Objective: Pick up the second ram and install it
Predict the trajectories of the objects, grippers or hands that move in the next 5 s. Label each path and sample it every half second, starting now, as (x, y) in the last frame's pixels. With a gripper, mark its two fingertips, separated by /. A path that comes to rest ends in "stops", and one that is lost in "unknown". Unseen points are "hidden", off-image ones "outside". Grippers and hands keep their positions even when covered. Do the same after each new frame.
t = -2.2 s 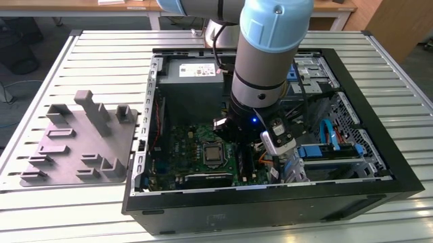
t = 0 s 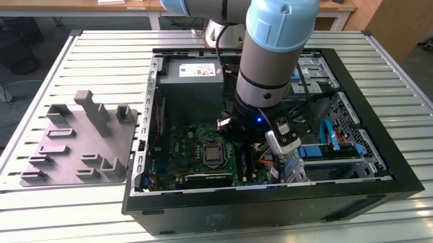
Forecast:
gripper: (244, 151)/(243, 151) (244, 151)/(242, 151) (244, 152)/(242, 152) (244, 152)/(242, 152) (244, 153)/(242, 153) (245, 153)/(240, 153) (247, 152)/(239, 152) (247, 150)/(240, 150) (248, 146)/(241, 146) (246, 143)/(245, 143) (246, 140)/(246, 140)

